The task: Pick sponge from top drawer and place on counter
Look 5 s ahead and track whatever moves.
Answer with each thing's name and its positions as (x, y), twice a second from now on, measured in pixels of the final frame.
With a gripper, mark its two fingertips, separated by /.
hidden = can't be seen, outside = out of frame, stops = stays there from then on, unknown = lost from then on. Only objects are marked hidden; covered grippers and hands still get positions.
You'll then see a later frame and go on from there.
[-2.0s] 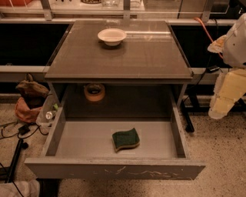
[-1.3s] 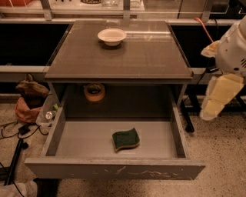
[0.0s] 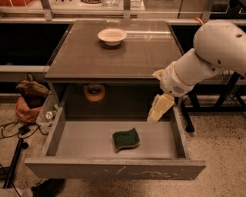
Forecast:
white gripper with taped yellow fingers: (151, 121)/(153, 75) (146, 127)/(149, 81) (142, 133)/(144, 88) (128, 142)/(132, 97) (114, 150)/(119, 107) (113, 152)/(118, 109) (113, 155)/(118, 112) (115, 156)/(118, 113) (119, 157)/(120, 115) (119, 156)/(120, 119) (117, 151)/(118, 125)

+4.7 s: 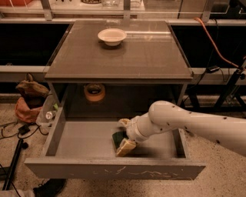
green and yellow sponge: (126, 140) (126, 139) (127, 132) (128, 122) (129, 114) (130, 98) (132, 65) (132, 61) (131, 58) (128, 53) (126, 53)
white gripper with taped yellow fingers: (118, 155)/(120, 121) (116, 150)/(118, 127) (116, 141)/(117, 122) (117, 132)/(117, 113) (118, 124)/(117, 105) (119, 108)/(118, 89) (123, 76)/(120, 56) (123, 72)/(120, 51) (122, 69)/(118, 49) (120, 63)/(116, 44) (117, 62)/(115, 45)

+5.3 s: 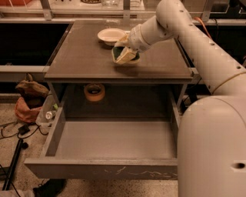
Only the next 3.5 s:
green and yellow sponge: (125, 55) (125, 57) (125, 57) (124, 56) (124, 55) (124, 58) (124, 60) (124, 60)
white gripper with taped yellow fingers: (117, 63)/(115, 46) (117, 64)/(115, 47) (117, 64)/(115, 47) (117, 63)/(115, 47) (116, 62)/(115, 45) (120, 65)/(117, 36) (123, 68)/(120, 27) (124, 59)/(122, 8)

